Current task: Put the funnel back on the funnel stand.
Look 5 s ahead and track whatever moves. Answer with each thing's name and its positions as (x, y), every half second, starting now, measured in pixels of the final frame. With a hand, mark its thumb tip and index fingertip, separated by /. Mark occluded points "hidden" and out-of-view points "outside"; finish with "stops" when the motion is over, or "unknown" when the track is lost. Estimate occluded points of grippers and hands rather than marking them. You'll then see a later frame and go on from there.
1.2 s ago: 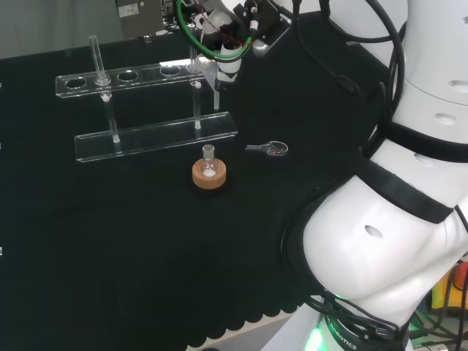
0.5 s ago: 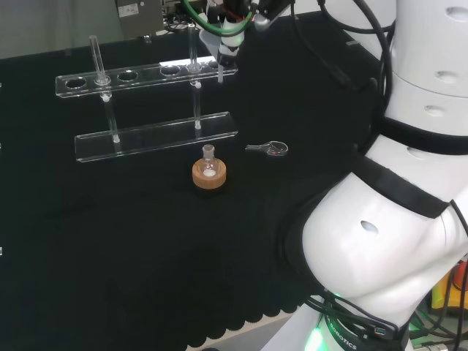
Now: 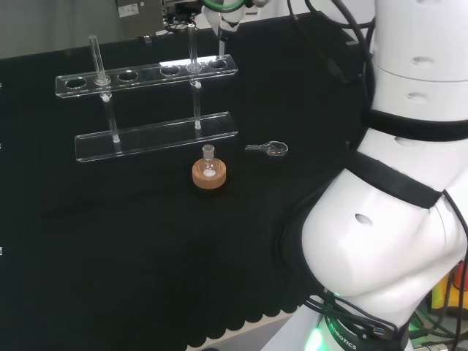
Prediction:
translucent plastic funnel: (220, 26) (220, 27) (220, 28) (220, 29) (219, 34) (218, 40) (218, 47) (219, 50) (218, 55) (217, 59) (217, 59)
robot hand: (224, 37)/(220, 17) (224, 38)/(220, 18) (223, 40)/(219, 19) (222, 42)/(219, 20) (221, 48)/(218, 26) (221, 55)/(217, 32) (220, 61)/(217, 38) (221, 63)/(217, 39) (220, 65)/(214, 37) (218, 64)/(213, 29) (222, 50)/(217, 15)

